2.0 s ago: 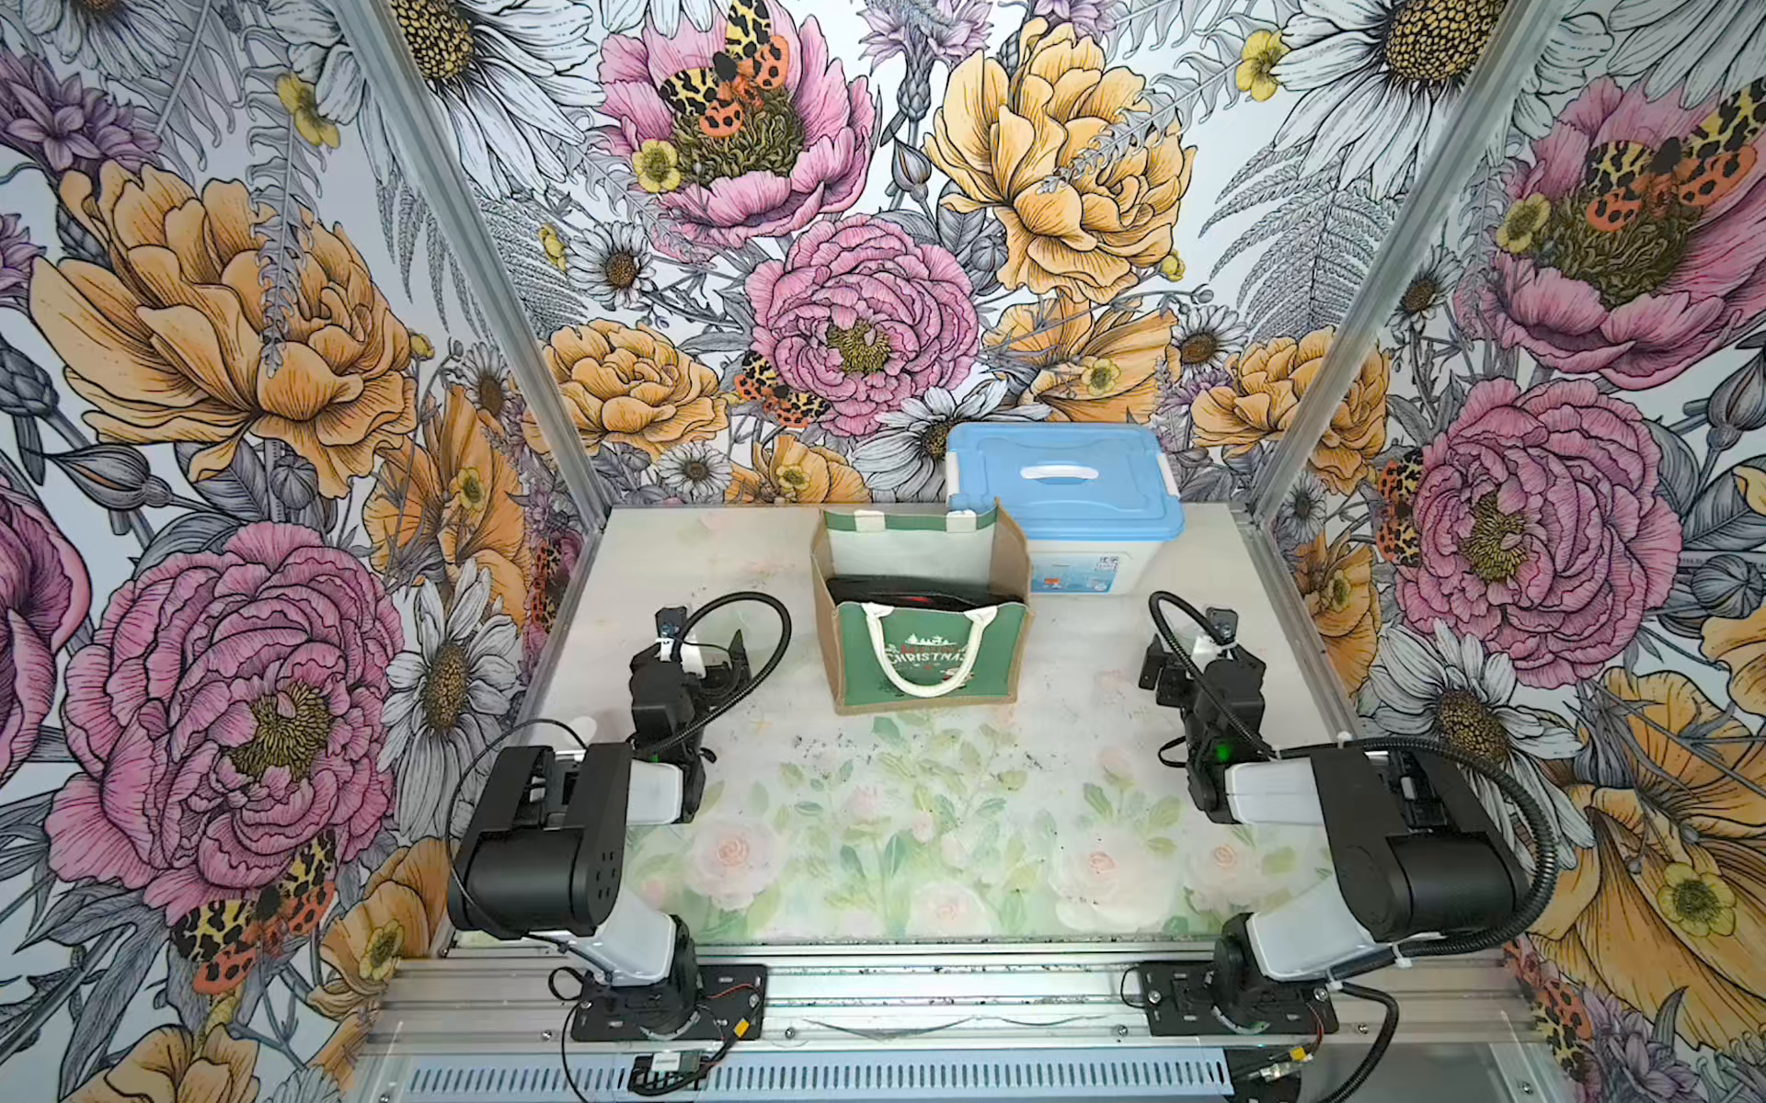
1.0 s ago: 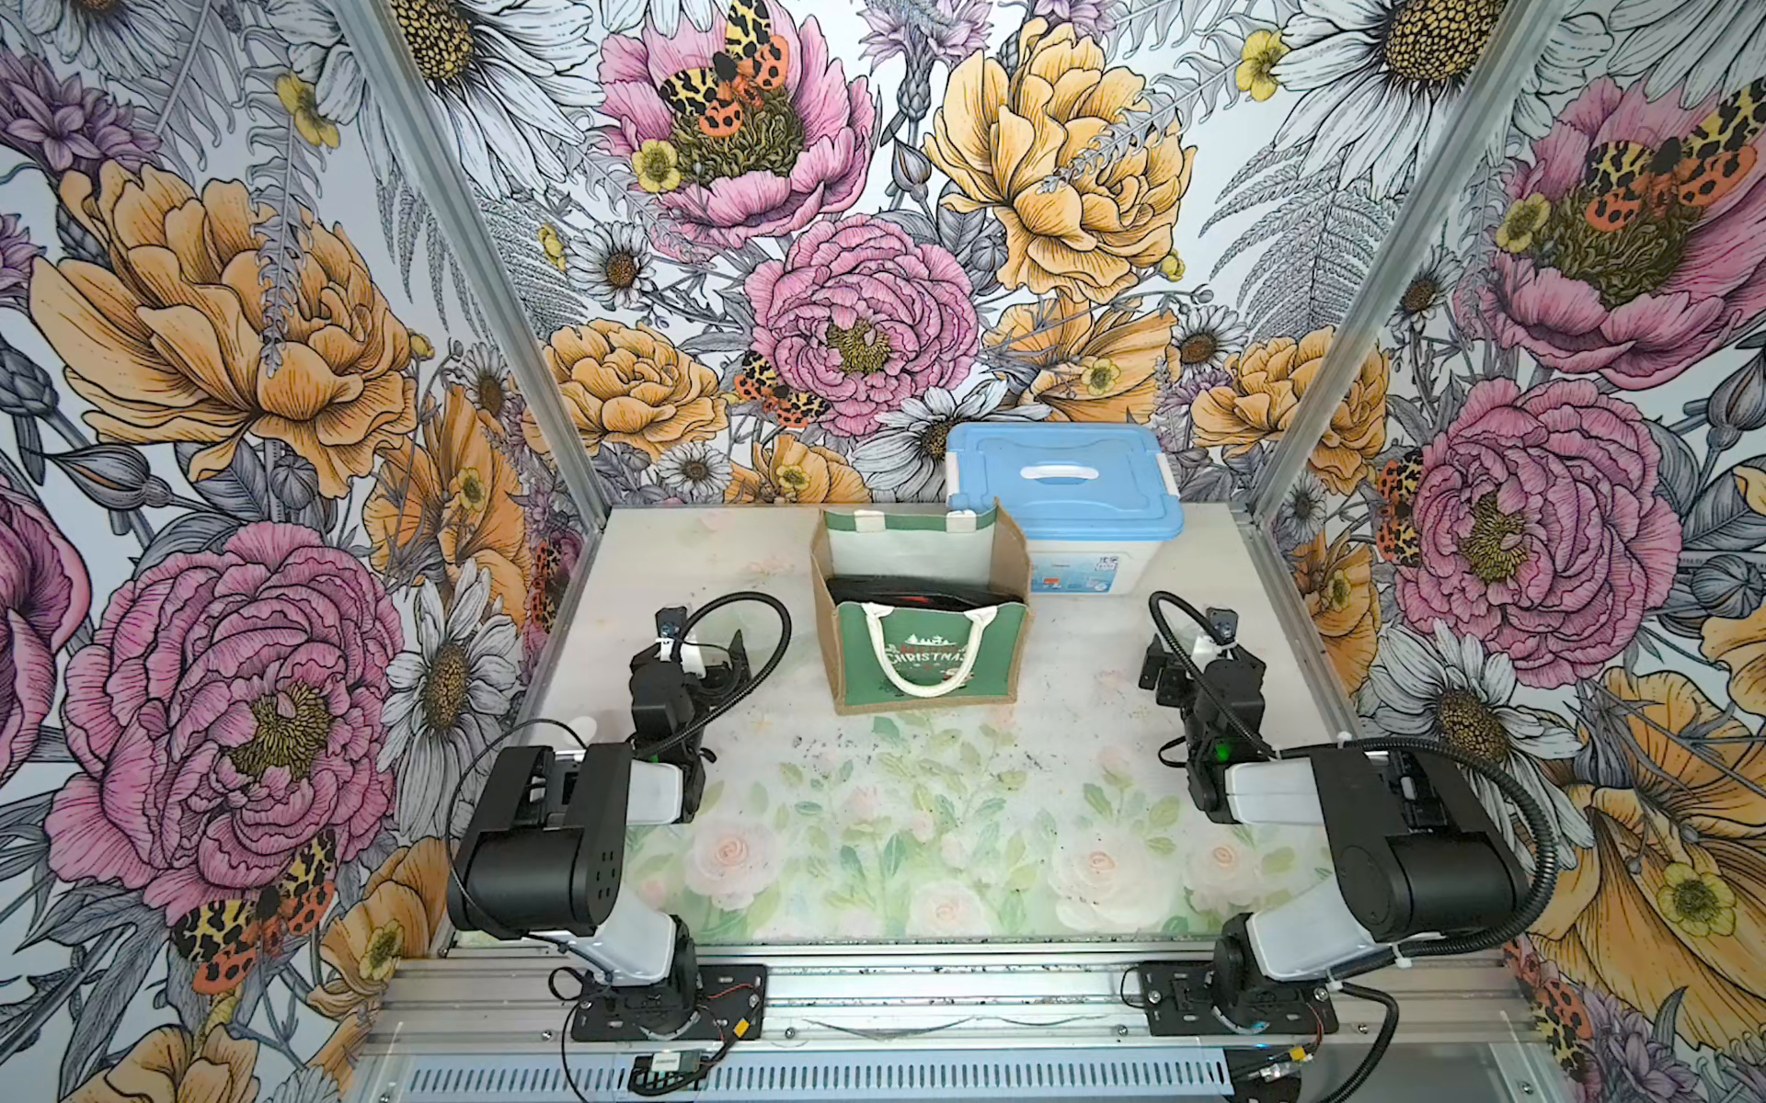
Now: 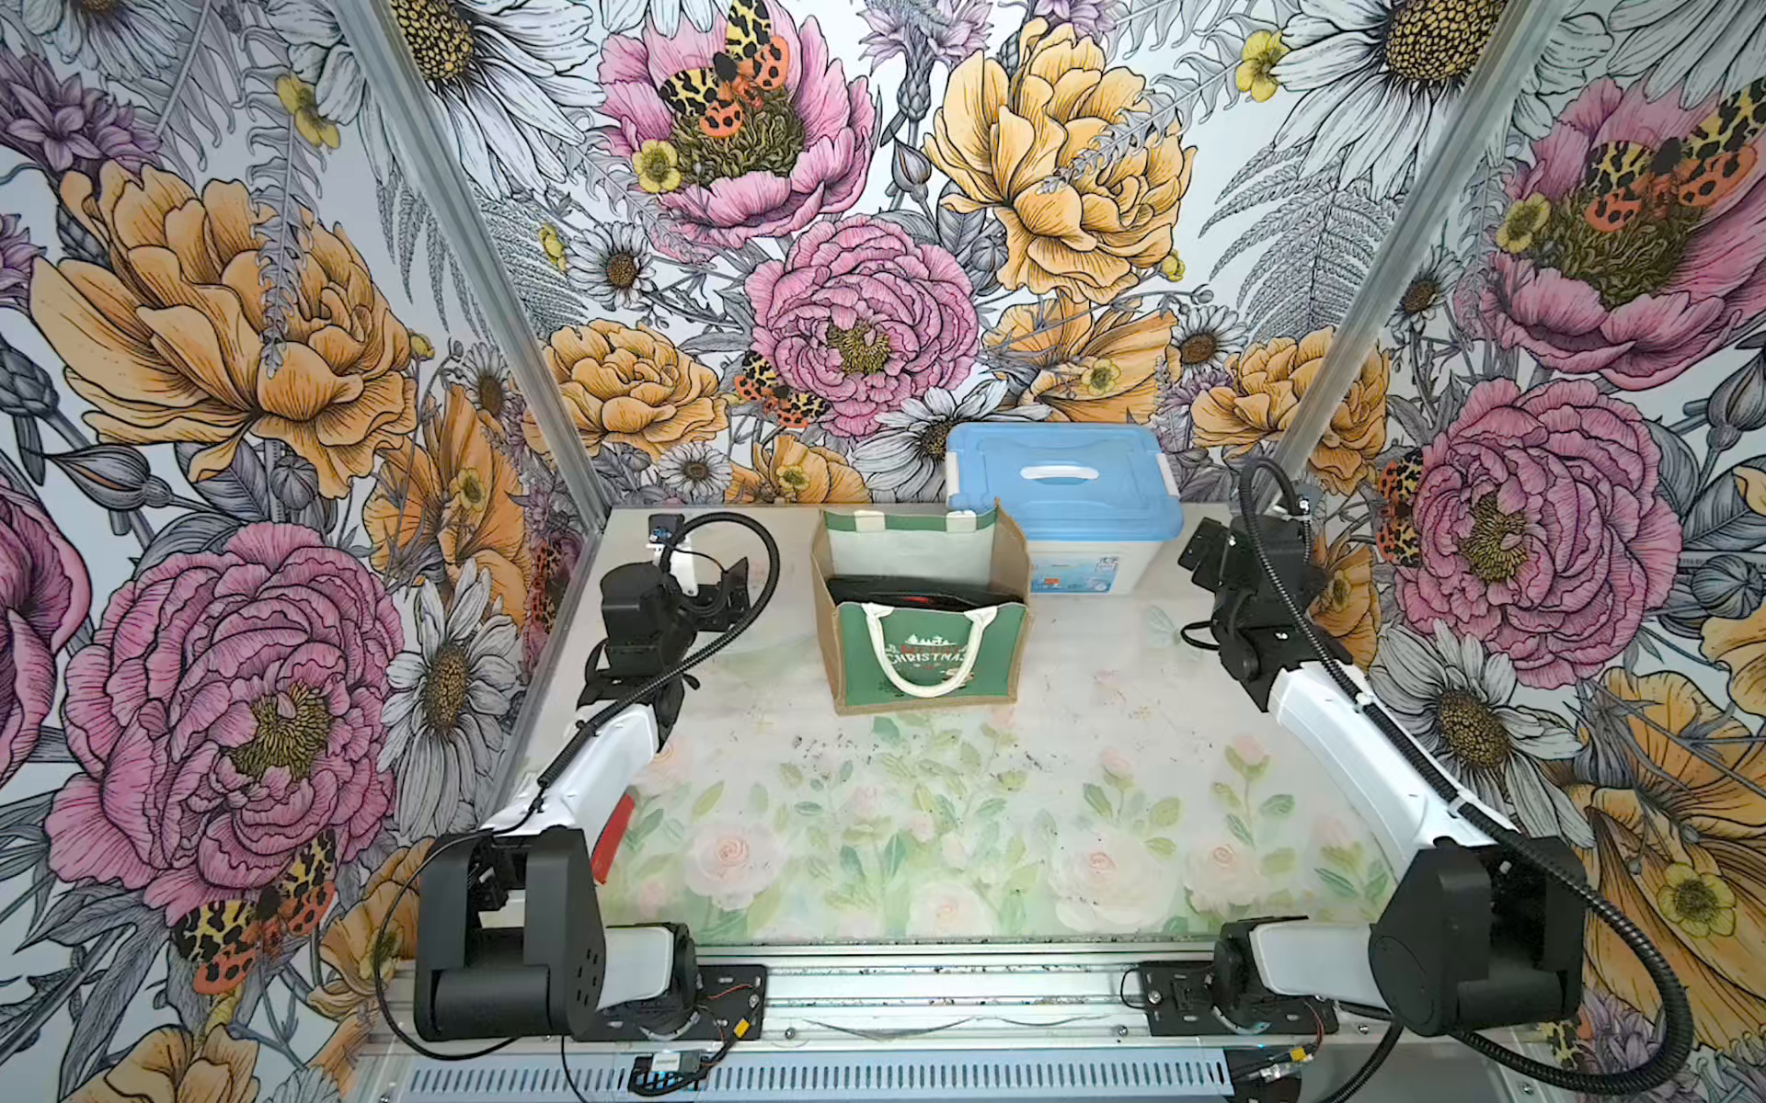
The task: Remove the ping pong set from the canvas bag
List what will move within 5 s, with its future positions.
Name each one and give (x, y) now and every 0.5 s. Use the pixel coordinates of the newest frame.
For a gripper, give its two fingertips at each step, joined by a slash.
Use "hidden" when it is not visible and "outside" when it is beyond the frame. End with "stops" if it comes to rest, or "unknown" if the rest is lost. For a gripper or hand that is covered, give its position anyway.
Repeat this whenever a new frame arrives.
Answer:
robot's left gripper: (675, 560)/(745, 563) (709, 519)/(778, 524) (770, 540)/(833, 543) (786, 544)/(834, 544) (802, 549)/(837, 551) (813, 542)/(822, 543) (812, 541)/(819, 542) (815, 553)/(824, 555) (819, 558)/(829, 561) (816, 568)/(827, 572) (812, 571)/(823, 575)
robot's right gripper: (1215, 527)/(1290, 561) (1095, 479)/(1164, 488) (942, 522)/(996, 505) (925, 549)/(974, 530) (920, 562)/(968, 540) (912, 590)/(959, 565) (898, 629)/(946, 594) (906, 575)/(956, 545) (908, 576)/(953, 548) (902, 588)/(944, 561) (916, 582)/(926, 575)

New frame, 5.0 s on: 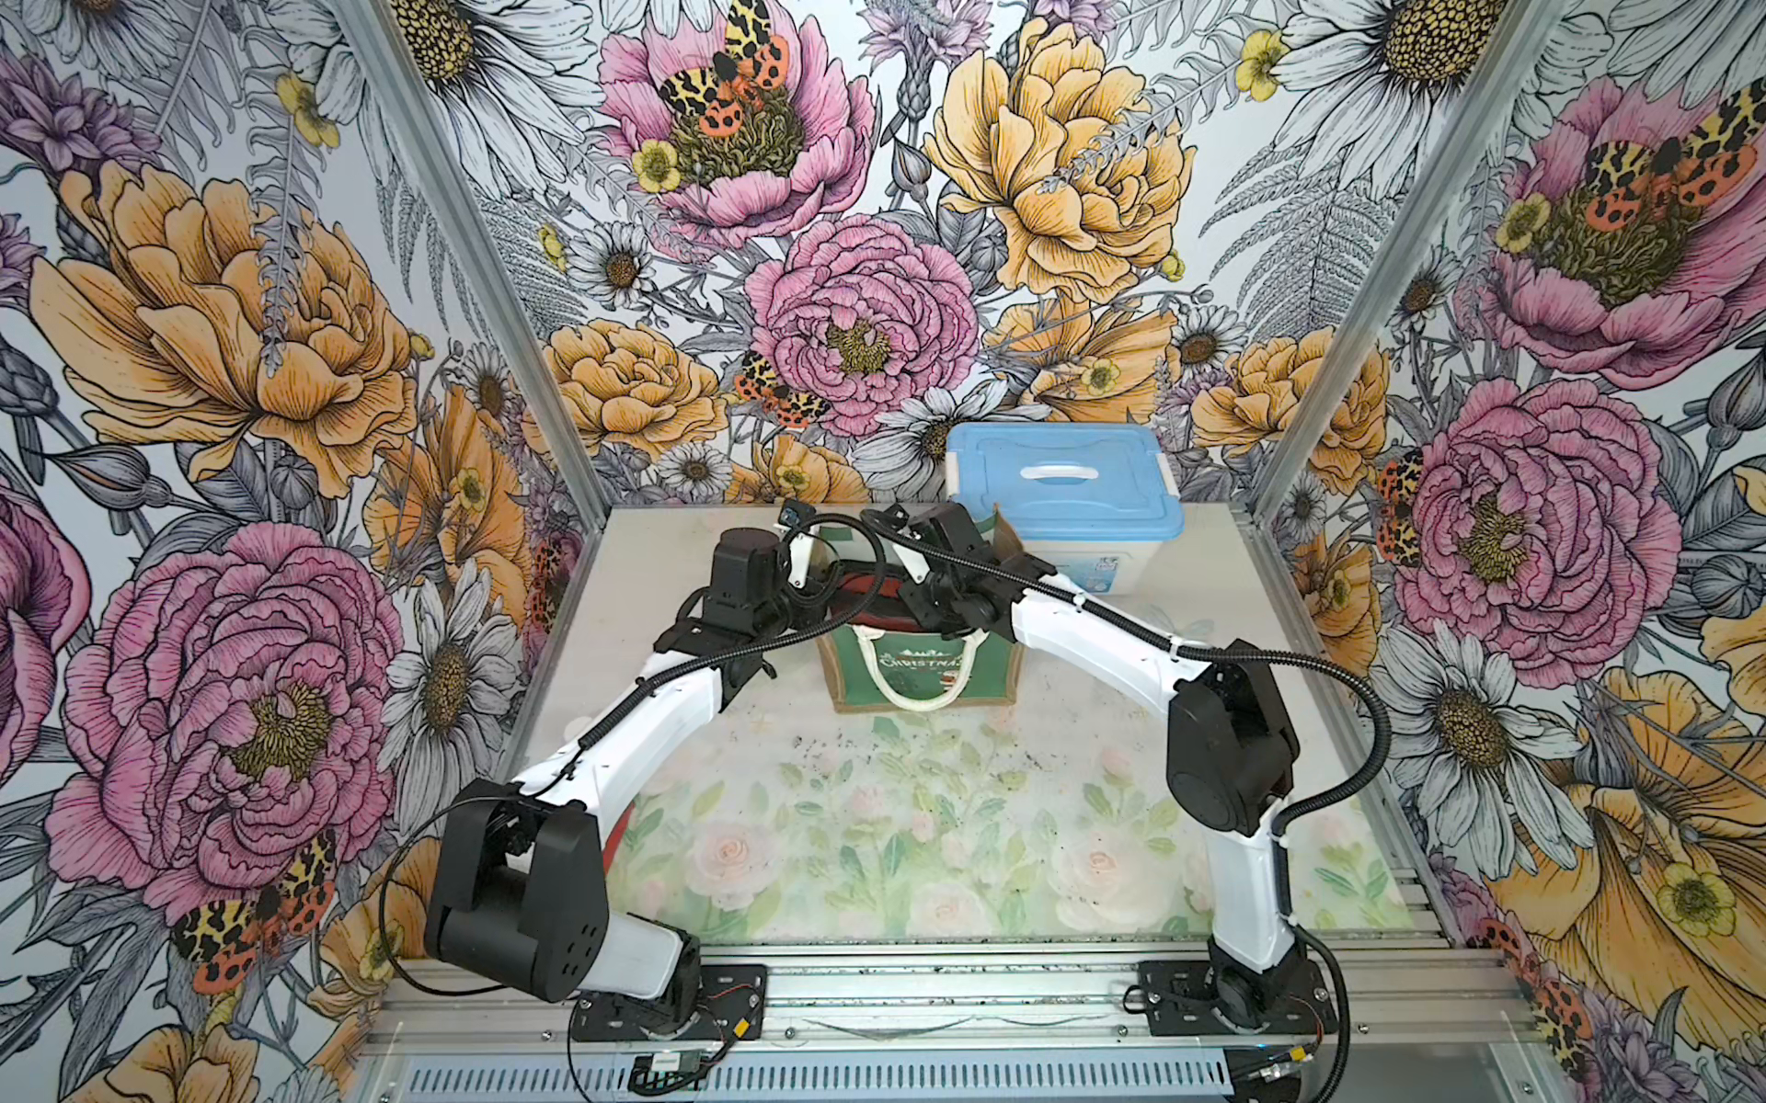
green canvas tote bag: (919, 612) (921, 617) (924, 612) (924, 607) (924, 607) (924, 607) (924, 609) (902, 611) (889, 612) (869, 612) (853, 612)
red ping pong paddles in black case: (919, 609) (917, 592) (926, 559) (956, 496) (1029, 473) (1110, 550) (1110, 645) (1107, 718) (1066, 732) (1046, 739) (1035, 745)
red ping pong paddles in black case: (919, 637) (917, 633) (916, 621) (916, 614) (916, 612) (916, 612) (914, 612) (893, 614) (881, 616) (860, 618) (843, 618)
robot's left gripper: (812, 571)/(823, 575) (820, 552)/(830, 554) (814, 540)/(824, 541) (799, 533)/(812, 534) (800, 505)/(834, 508) (818, 521)/(852, 526) (840, 526)/(841, 527) (804, 543)/(805, 542) (802, 543)/(803, 543) (771, 547)/(772, 547) (753, 548)/(754, 548)
robot's right gripper: (916, 582)/(926, 575) (933, 573)/(934, 571) (943, 532)/(944, 530) (973, 479)/(974, 478) (1080, 430)/(1082, 429) (1159, 526)/(1161, 525) (1142, 621)/(1144, 621) (1139, 702)/(1140, 702) (1098, 700)/(1100, 701) (1087, 714)/(1088, 715) (1075, 722)/(1081, 725)

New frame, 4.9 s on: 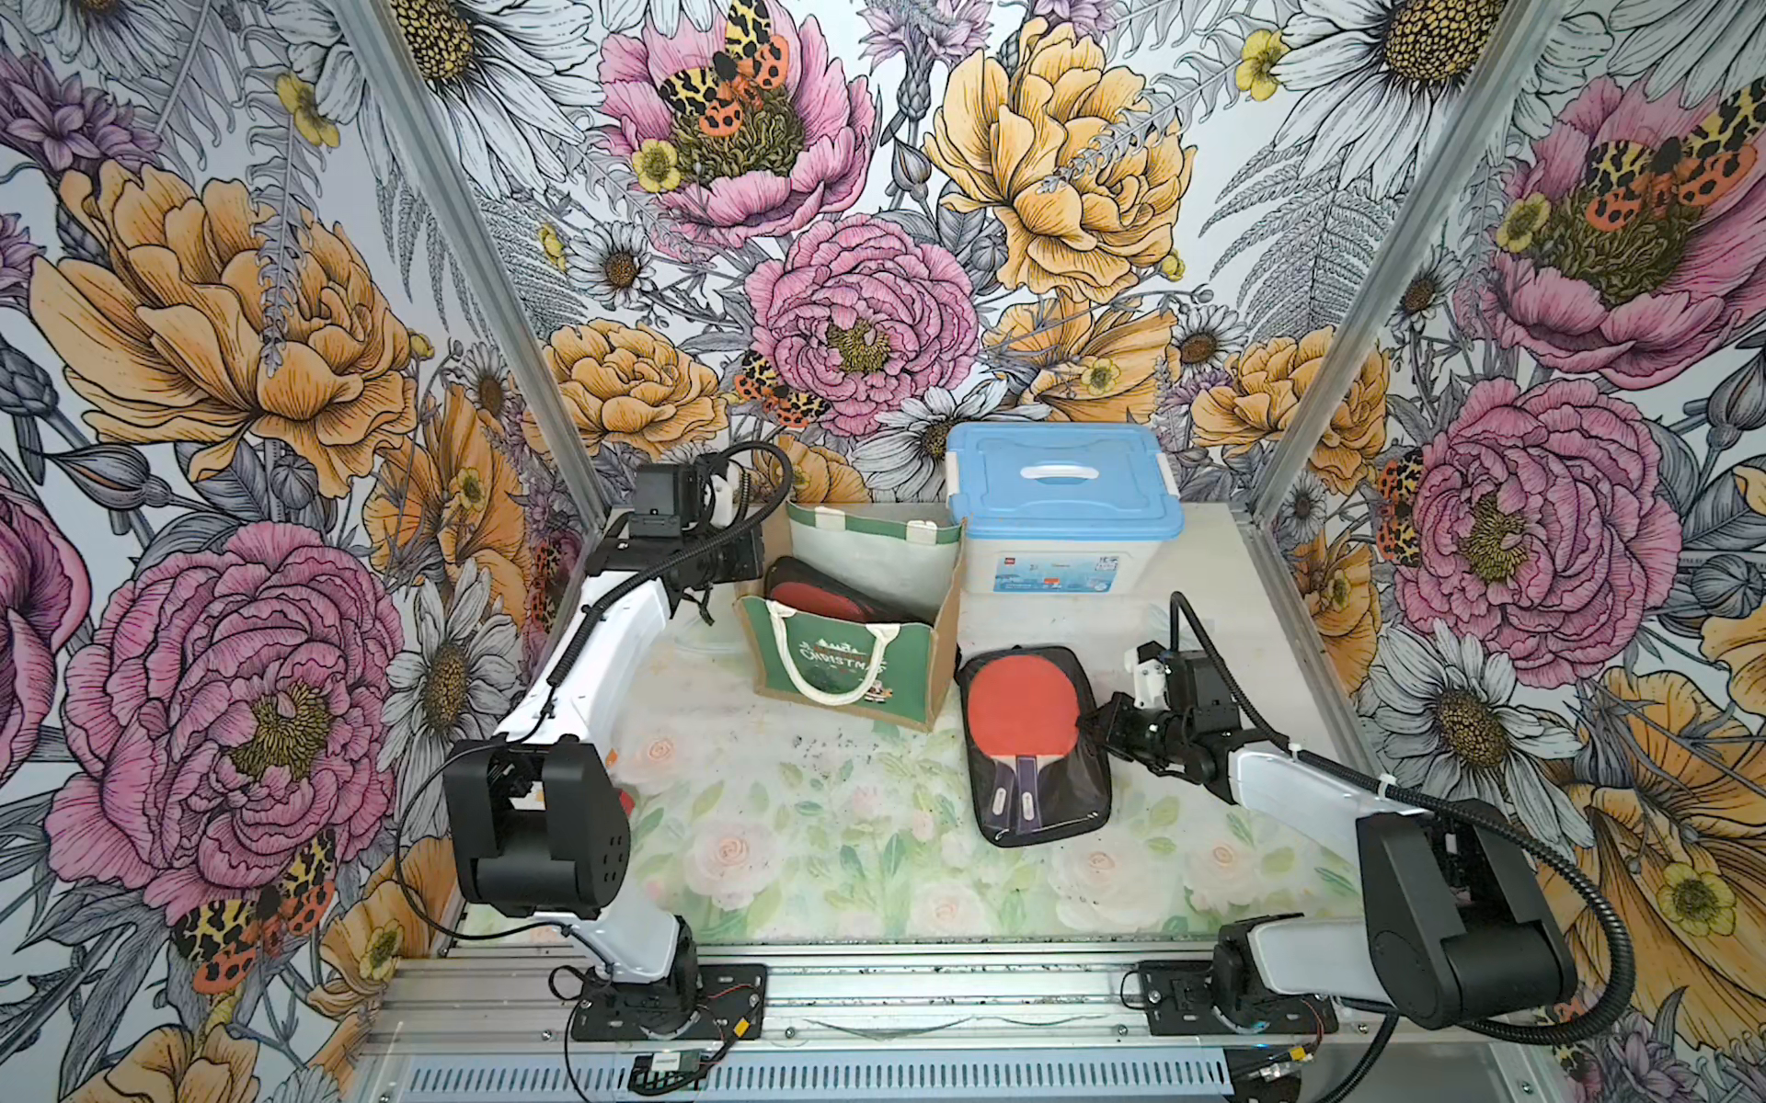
red ping pong paddles in black case: (844, 618) (836, 618) (839, 618) (839, 618) (839, 618) (841, 620) (842, 620) (842, 620) (848, 599) (860, 564) (881, 503)
robot's right gripper: (1078, 723)/(1079, 724) (1071, 719)/(1105, 738) (1039, 539)/(1088, 545) (905, 521)/(944, 510) (850, 570)/(891, 549) (827, 608)/(877, 572) (827, 630)/(863, 597) (839, 612)/(842, 609) (848, 593)/(852, 588) (858, 546)/(863, 542) (882, 482)/(887, 478)

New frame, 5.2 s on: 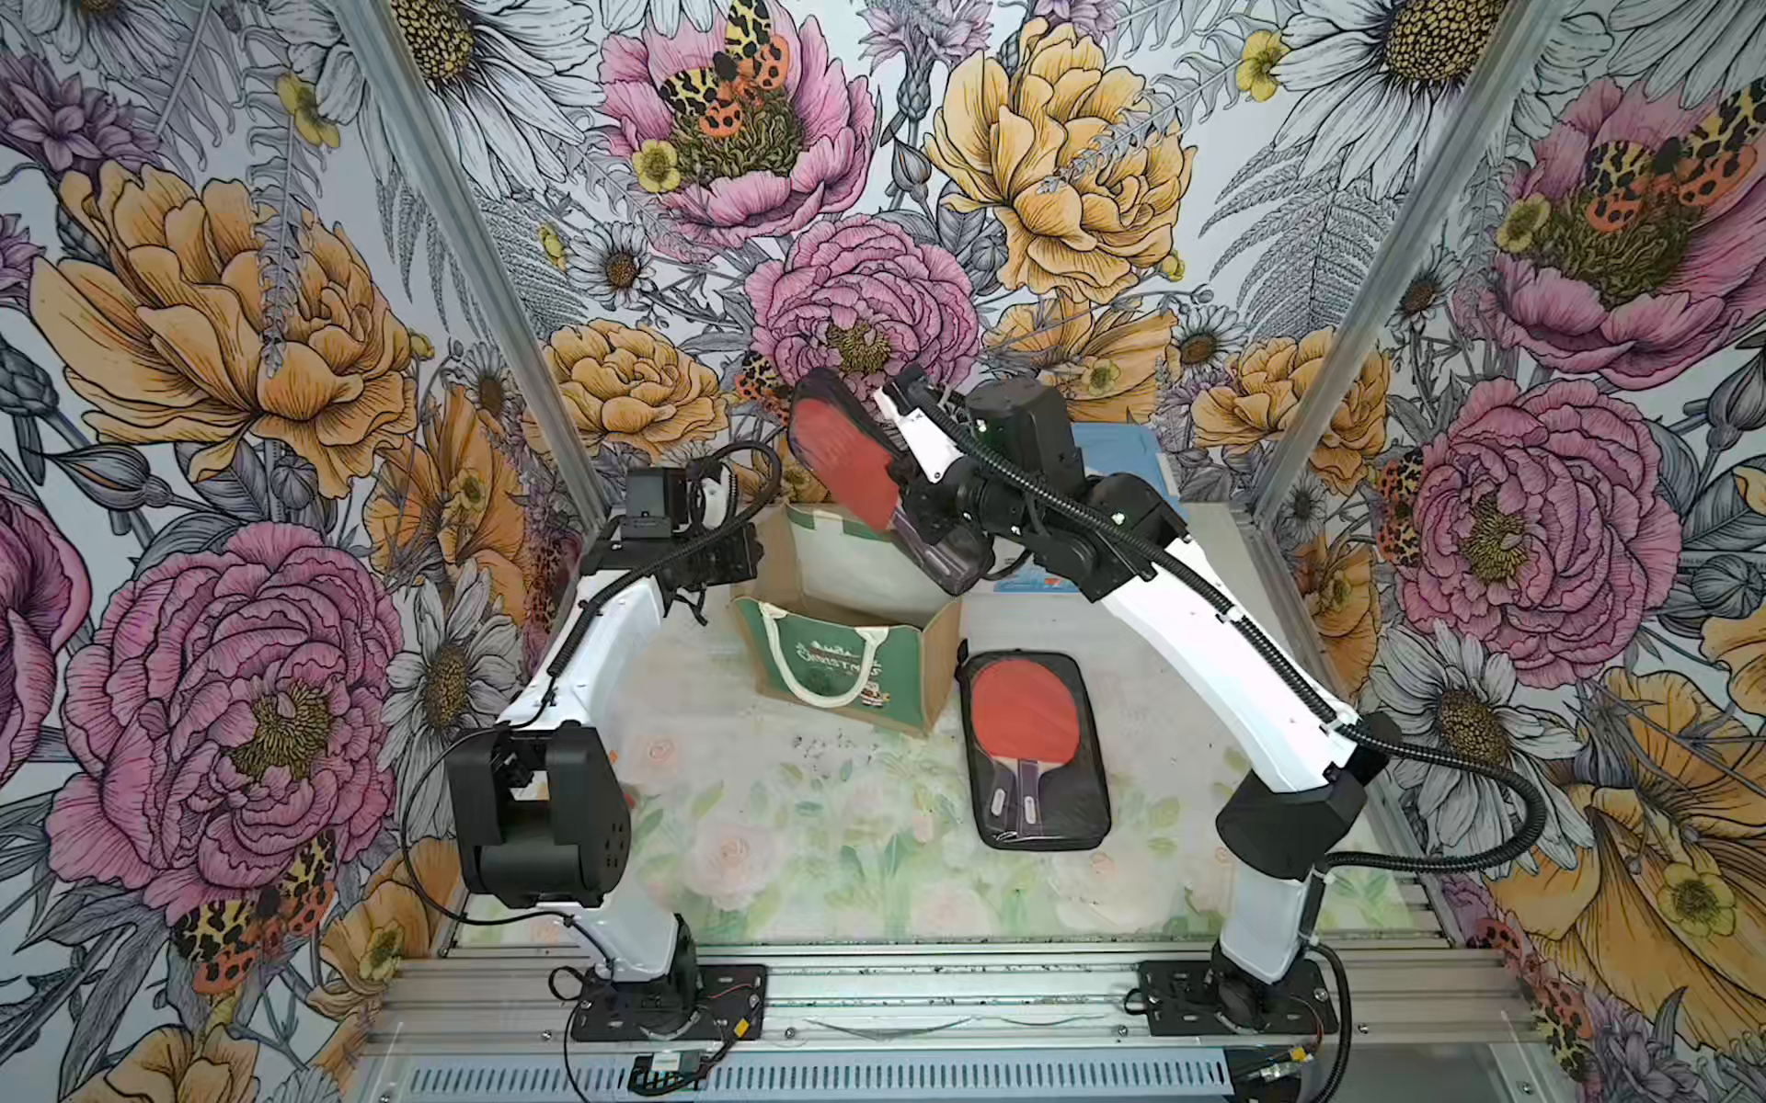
red ping pong paddles in black case: (888, 483) (980, 474) (1098, 560) (1153, 655) (1153, 702) (1150, 711) (1164, 722) stops
robot's left gripper: (759, 551)/(760, 550) (743, 550)/(786, 542) (727, 516)/(781, 514) (691, 537)/(746, 532) (671, 565)/(725, 555) (666, 587)/(719, 576) (666, 601)/(717, 588) (665, 615)/(722, 602) (666, 655)/(725, 644) (665, 656)/(726, 649) (678, 635)/(741, 633)
robot's right gripper: (895, 464)/(902, 460) (987, 455)/(995, 451) (1099, 543)/(1107, 541) (1162, 626)/(1169, 626) (1174, 672)/(1180, 674) (1177, 677)/(1187, 683) (1187, 693)/(1213, 712) (1200, 664)/(1249, 696) (1175, 647)/(1235, 674) (1156, 654)/(1224, 674) (1152, 646)/(1221, 658)

